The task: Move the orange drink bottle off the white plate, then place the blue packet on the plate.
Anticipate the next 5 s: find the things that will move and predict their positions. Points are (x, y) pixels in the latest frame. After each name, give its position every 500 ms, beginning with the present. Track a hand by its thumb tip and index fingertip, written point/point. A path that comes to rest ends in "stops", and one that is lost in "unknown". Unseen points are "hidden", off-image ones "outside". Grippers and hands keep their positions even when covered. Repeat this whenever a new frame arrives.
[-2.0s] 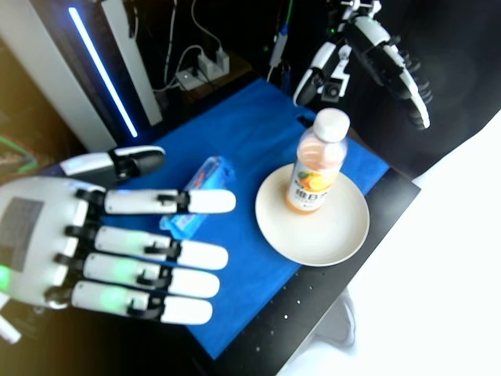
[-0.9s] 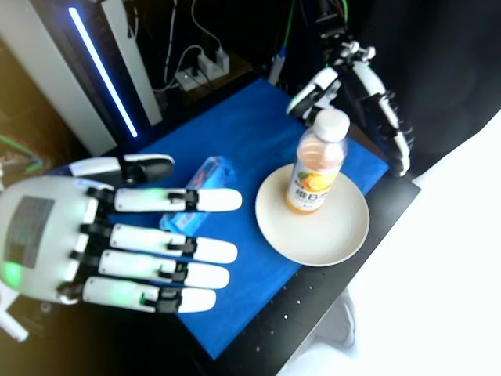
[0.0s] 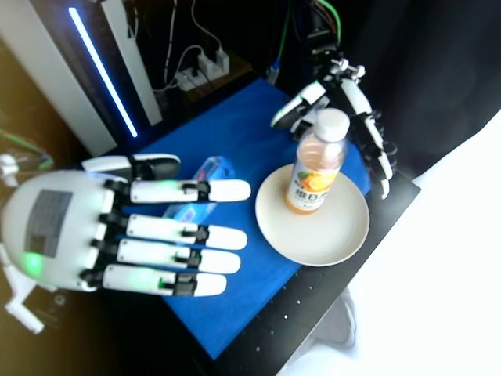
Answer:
orange drink bottle: (317, 163) (315, 163) (312, 164) (315, 158) (315, 140) (298, 106) (273, 94) (266, 98) (268, 106) (273, 107) (273, 107)
left robot hand: (179, 164)/(248, 190) (179, 164)/(249, 187) (179, 163)/(249, 185) (180, 161)/(249, 182) (181, 158)/(251, 179) (182, 157)/(252, 179) (183, 156)/(254, 177) (186, 154)/(258, 174) stops
right robot hand: (273, 125)/(384, 196) (267, 139)/(369, 207) (261, 152)/(353, 219) (272, 162)/(310, 196) (269, 145)/(307, 172) (251, 111)/(285, 125) (230, 97)/(255, 103) (225, 100)/(248, 108) (229, 108)/(253, 121) (234, 110)/(259, 122) (234, 108)/(260, 120)

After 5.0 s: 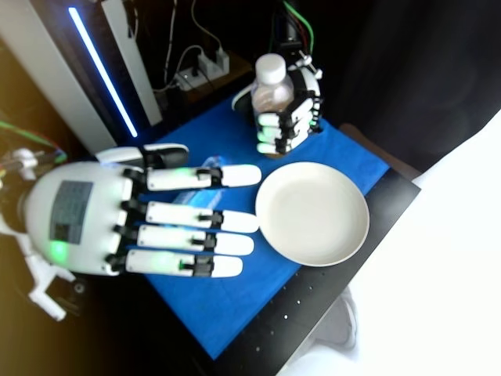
orange drink bottle: (273, 107) (268, 105) (268, 103) (263, 105) (260, 102) (257, 99) stops
left robot hand: (187, 153)/(259, 174) (187, 154)/(258, 175) (188, 153)/(259, 173) (187, 152)/(259, 172) (186, 148)/(260, 168) (182, 142)/(260, 163) (182, 148)/(261, 170) (182, 157)/(261, 180) (182, 166)/(262, 190) (184, 180)/(241, 195) (186, 196)/(214, 199)
right robot hand: (234, 108)/(260, 120) (229, 99)/(261, 131) (232, 79)/(297, 159) (234, 69)/(302, 153) (233, 55)/(303, 139) (225, 19)/(300, 122) (245, 12)/(311, 106) (270, 12)/(326, 90) (296, 12)/(341, 74) (304, 13)/(347, 70) (308, 16)/(352, 67)

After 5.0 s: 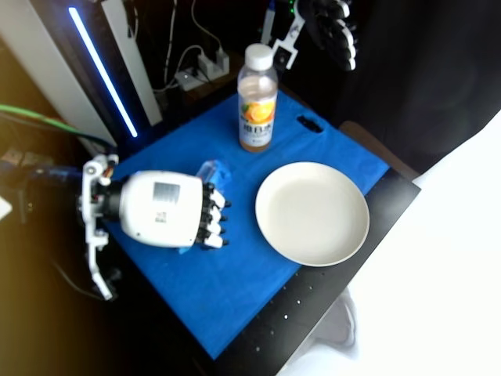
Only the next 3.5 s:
blue packet: (198, 205) (222, 190) (246, 186) (277, 186) (298, 177) (294, 192) hidden hidden
left robot hand: (186, 196)/(214, 199) (210, 179)/(237, 180) (233, 172)/(262, 174) (268, 171)/(294, 172) (291, 163)/(316, 162) (287, 180)/(313, 180) (280, 180)/(362, 183) (265, 174)/(368, 171)
right robot hand: (308, 16)/(352, 67) (308, 16)/(352, 68) (308, 16)/(352, 69) (306, 18)/(349, 72) (305, 20)/(346, 74) (302, 23)/(342, 78) stops

